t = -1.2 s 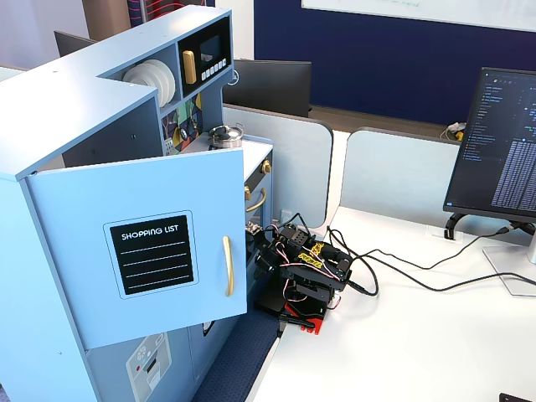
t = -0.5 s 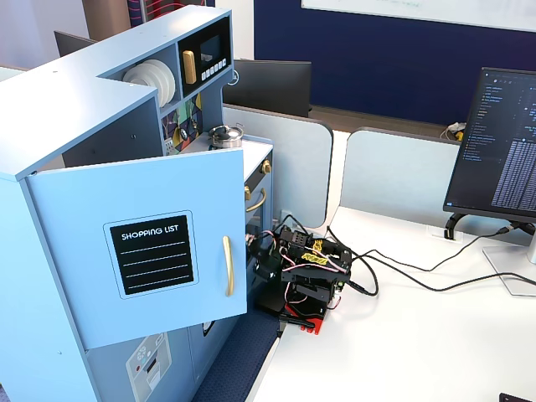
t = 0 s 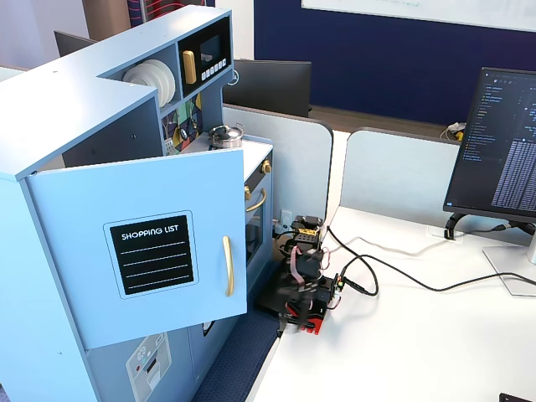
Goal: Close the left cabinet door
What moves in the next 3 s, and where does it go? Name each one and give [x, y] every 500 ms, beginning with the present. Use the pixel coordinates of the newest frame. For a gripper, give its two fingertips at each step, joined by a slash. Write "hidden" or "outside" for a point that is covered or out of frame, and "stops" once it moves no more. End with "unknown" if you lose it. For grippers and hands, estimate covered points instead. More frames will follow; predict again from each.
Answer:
blue cabinet door with shopping list: [149, 245] [149, 245] [146, 239] [128, 225] [109, 217] stops
black robot gripper: [280, 333]/[296, 332] [263, 342]/[278, 346] [228, 337]/[242, 344] [175, 299]/[185, 310] [175, 273]/[179, 281] [229, 281]/[232, 284] [251, 282]/[254, 284]

